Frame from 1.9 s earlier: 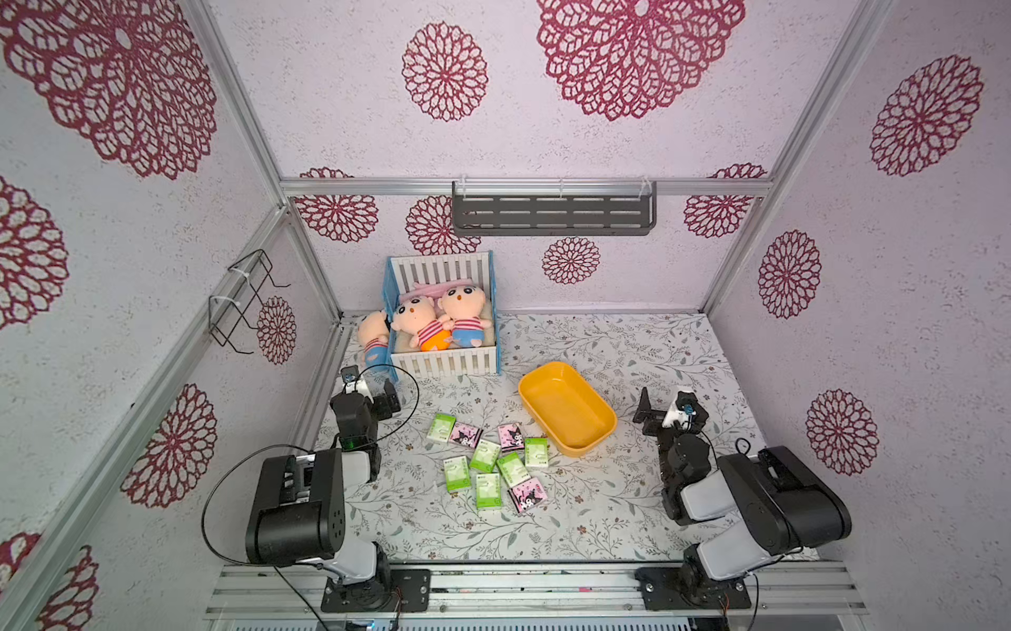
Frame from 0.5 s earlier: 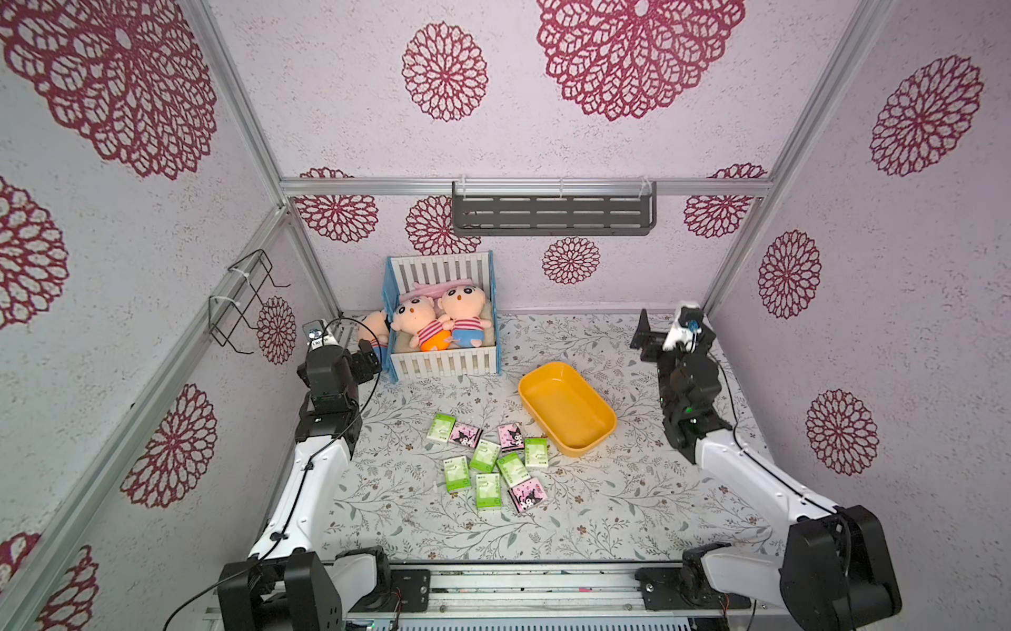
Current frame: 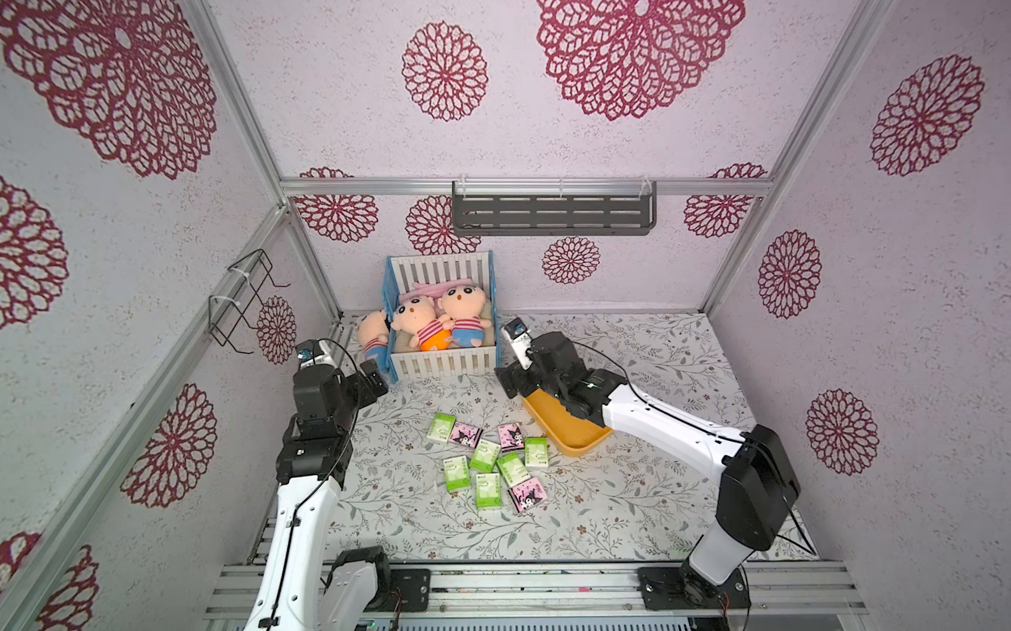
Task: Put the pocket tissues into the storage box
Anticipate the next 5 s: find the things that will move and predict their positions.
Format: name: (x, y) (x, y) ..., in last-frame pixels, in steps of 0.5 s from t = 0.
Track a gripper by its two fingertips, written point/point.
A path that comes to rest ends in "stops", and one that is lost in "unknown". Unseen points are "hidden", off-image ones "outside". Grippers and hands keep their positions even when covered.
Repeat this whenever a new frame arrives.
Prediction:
left gripper: (340, 358)/(373, 361) (354, 371)/(384, 374) (357, 374)/(387, 377) (357, 374)/(388, 378) (358, 375)/(389, 379) stops
right gripper: (496, 371)/(523, 344) (488, 459)/(509, 434) (498, 472)/(518, 450) (496, 472)/(518, 452) (495, 472)/(517, 453) (492, 471)/(516, 451) (498, 470)/(520, 451) (497, 467)/(519, 448) (493, 456)/(517, 435) (498, 470)/(520, 450) (498, 475)/(520, 456)

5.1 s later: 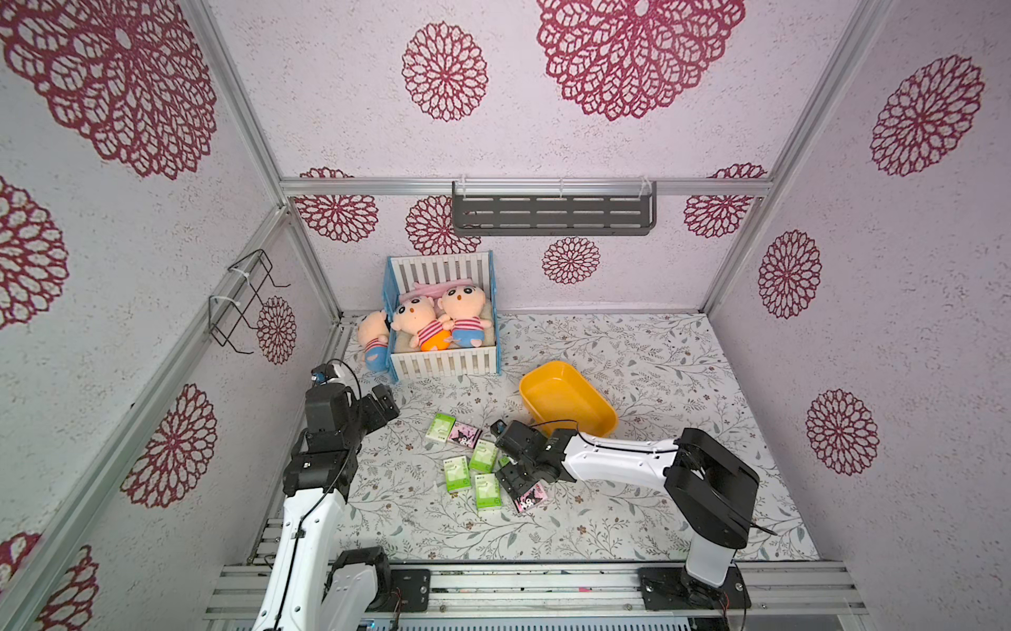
green tissue pack: hidden (510, 469) (509, 439) (546, 381) (545, 384) hidden hidden (539, 401) hidden (538, 399) (542, 398)
right gripper: (498, 476)/(520, 457) (501, 475)/(520, 461) (501, 446)/(520, 431) (539, 387)/(557, 375) (537, 391)/(555, 378) (528, 400)/(547, 387) (525, 404)/(547, 390) (520, 390)/(546, 373) (504, 451)/(528, 430) (514, 456)/(537, 437) (519, 451)/(542, 435)

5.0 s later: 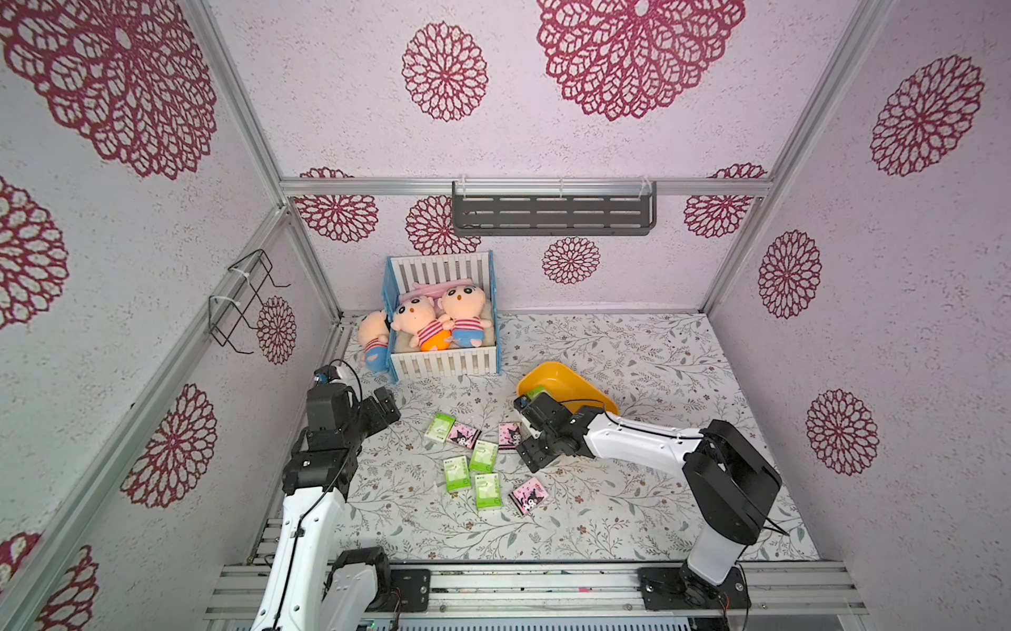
green tissue pack: hidden (534, 445) (538, 438) (554, 388) hidden hidden (561, 391) stops
right gripper: (520, 451)/(542, 435) (523, 453)/(544, 438) (530, 446)/(547, 431) (539, 402)/(560, 386) (547, 391)/(566, 379) (547, 387)/(569, 376) (538, 409)/(564, 393) (528, 464)/(548, 440) (529, 506)/(536, 476) (523, 514)/(525, 481) (523, 513)/(523, 482)

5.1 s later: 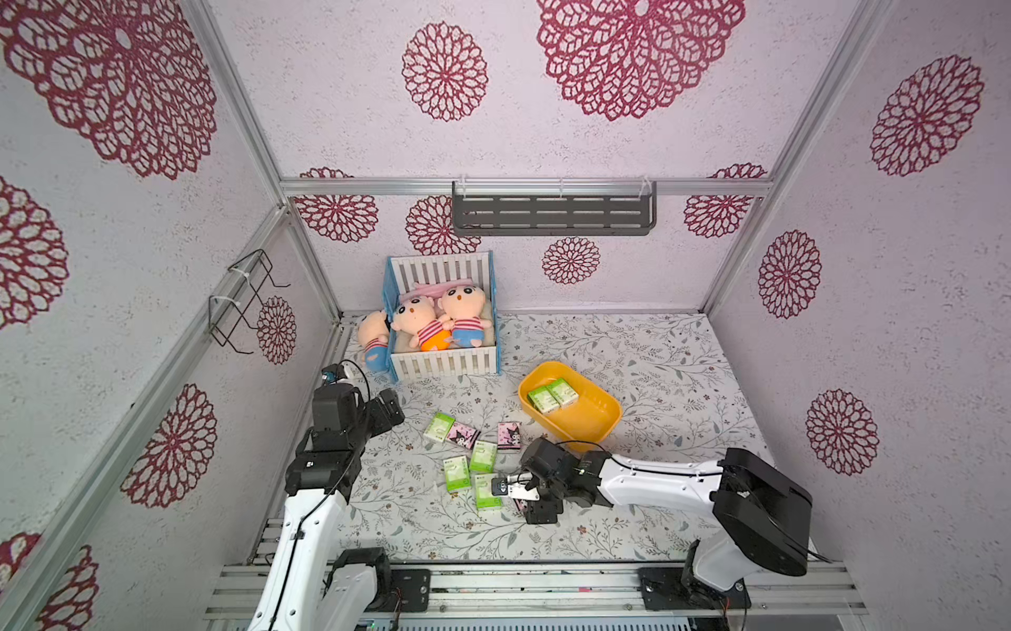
pink tissue pack: (529, 495) (526, 497) (526, 484) (529, 412) hidden hidden (586, 414) (579, 408) (573, 400) stops
right gripper: (523, 513)/(523, 483) (521, 510)/(523, 486) (520, 495)/(525, 471) (522, 419)/(538, 399) (553, 390)/(572, 375) (563, 404)/(582, 391) (568, 413)/(587, 400) (563, 405)/(582, 392) (555, 398)/(576, 385) (552, 392)/(578, 378) (538, 396)/(562, 380)

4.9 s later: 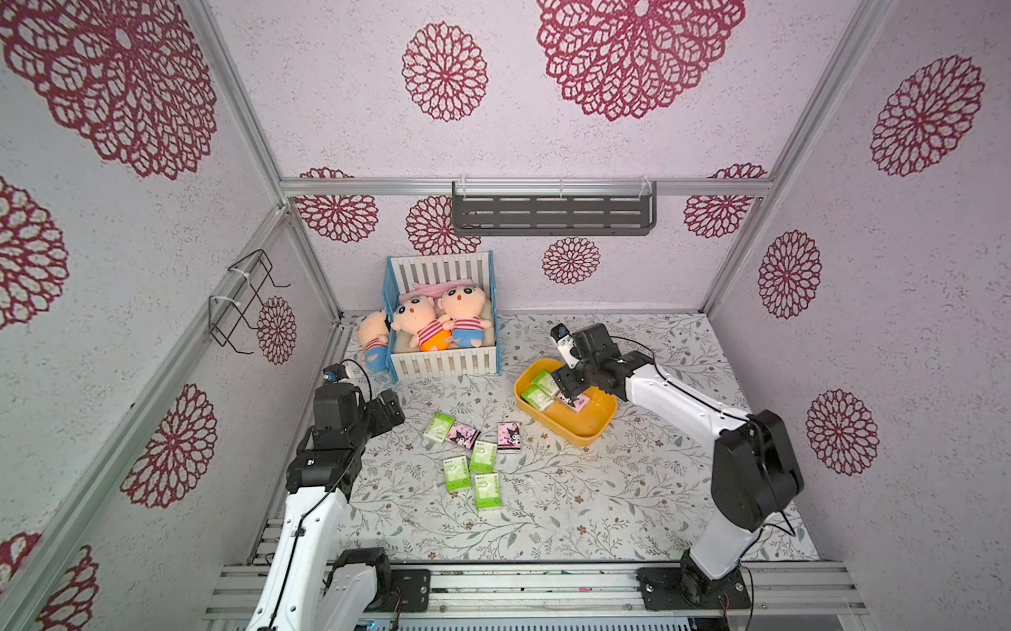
green tissue pack: (488, 491) (488, 491) (488, 491) (489, 491) (494, 491) (506, 485) (558, 398) hidden hidden (561, 418) (562, 417)
right gripper: (553, 377)/(578, 363) (496, 446)/(518, 426) (469, 487)/(498, 473) (470, 491)/(500, 477) (477, 491)/(502, 479) (488, 482)/(513, 473) (542, 393)/(567, 385) (556, 399)/(580, 390) (554, 415)/(575, 402) (546, 414)/(568, 401) (548, 410)/(573, 394)

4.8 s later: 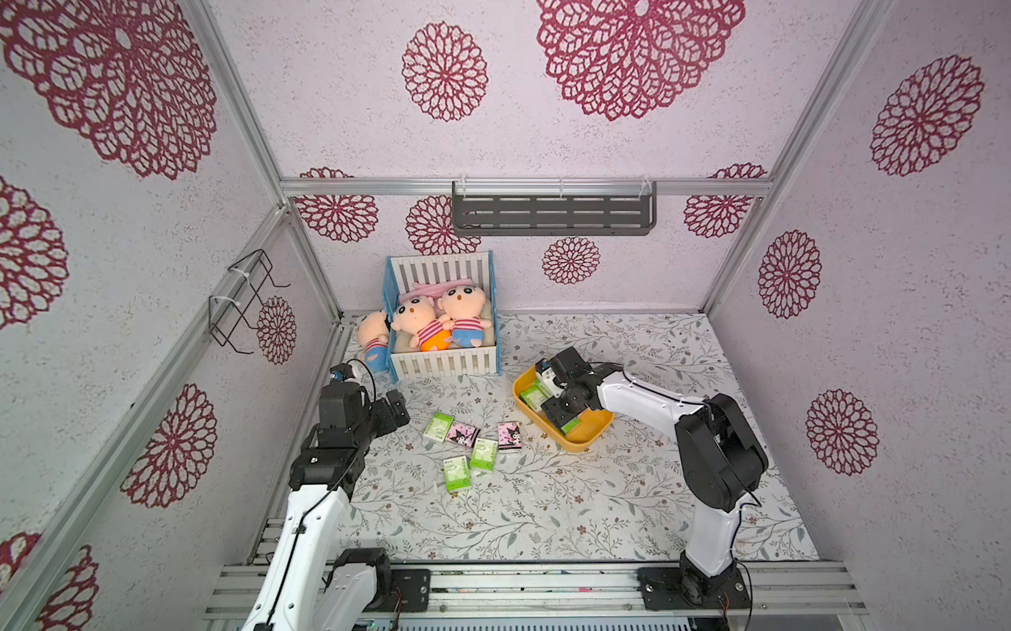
pink tissue pack: (509, 434) (509, 434) (509, 434) (509, 434) (509, 434) (509, 434) (509, 434) (515, 435) (513, 428) (559, 383) (584, 410)
right gripper: (542, 412)/(567, 398) (555, 409)/(579, 390) (520, 419)/(544, 402) (486, 429)/(511, 414) (486, 427)/(515, 416) (491, 429)/(520, 420) (493, 432)/(521, 423) (499, 434)/(524, 426) (498, 425)/(523, 417) (545, 380)/(570, 374) (570, 408)/(595, 401)

